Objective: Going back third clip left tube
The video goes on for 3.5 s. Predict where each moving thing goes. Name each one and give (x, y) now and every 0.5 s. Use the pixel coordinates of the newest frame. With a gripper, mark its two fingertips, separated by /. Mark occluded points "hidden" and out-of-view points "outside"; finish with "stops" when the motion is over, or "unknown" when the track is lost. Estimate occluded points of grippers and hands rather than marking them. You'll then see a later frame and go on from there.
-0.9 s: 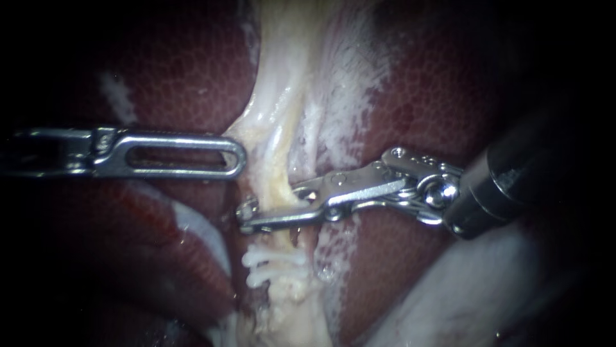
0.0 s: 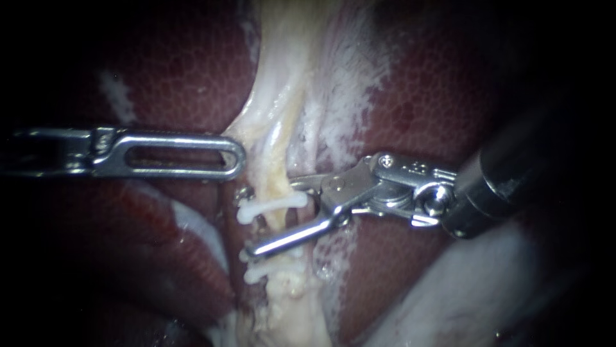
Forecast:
white surgical clip: (271, 206) (272, 207) (273, 207) (274, 208) (275, 208) (278, 208) (289, 205) (296, 202)
white surgical clip: (271, 254) (272, 254) (272, 254) (274, 255) (275, 255) (277, 255) (283, 253) (288, 252)
white surgical clip: (271, 269) (272, 270) (273, 271) (274, 271) (275, 272) (277, 271) (282, 270) (286, 269)
pale yellowish tissue tube: (274, 183) (274, 184) (274, 184) (276, 185) (277, 185) (280, 185) (289, 184) (297, 184)
left gripper: (244, 160)/(242, 156) (243, 159)/(241, 155) (242, 158)/(240, 154) (244, 160)/(242, 156) (246, 162)/(244, 157) (250, 161)/(248, 157) (263, 161)/(260, 157) (280, 167)/(277, 162)
right gripper: (240, 195)/(246, 253) (266, 186)/(277, 246) (292, 177)/(308, 239) (331, 162)/(346, 228) (371, 147)/(385, 217) (372, 156)/(387, 226) (375, 159)/(389, 230) (376, 161)/(392, 231)

